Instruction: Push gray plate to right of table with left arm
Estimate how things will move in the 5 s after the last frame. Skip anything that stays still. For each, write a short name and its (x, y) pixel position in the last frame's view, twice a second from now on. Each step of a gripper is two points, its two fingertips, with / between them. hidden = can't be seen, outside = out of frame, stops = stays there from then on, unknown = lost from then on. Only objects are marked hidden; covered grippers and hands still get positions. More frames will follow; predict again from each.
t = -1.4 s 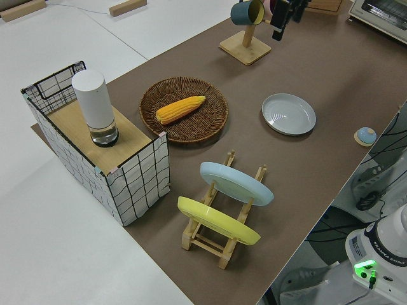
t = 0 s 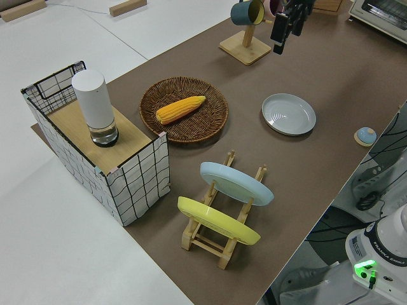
gray plate: (289, 114) (289, 114) (289, 114) (289, 114) (290, 113) (296, 107) (305, 99) (315, 88) (326, 76) (336, 65) (336, 65)
black robot gripper: (277, 53)/(296, 35) (278, 90)/(294, 72) (278, 128)/(293, 110) (280, 133)/(289, 121) (282, 134)/(285, 128) (289, 127)/(291, 123) (298, 118)/(300, 114) (309, 105)/(311, 102) (321, 93)/(323, 89) (331, 81)/(334, 77) (325, 83)/(336, 69)

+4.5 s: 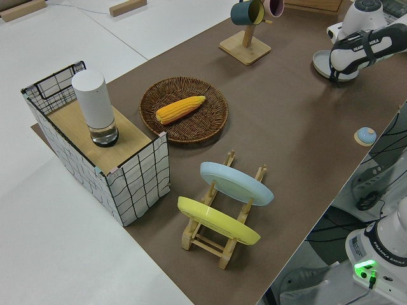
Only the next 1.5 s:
black robot gripper: (331, 81)/(334, 78) (326, 83)/(336, 70) (308, 80)/(322, 64) (283, 75)/(300, 59)

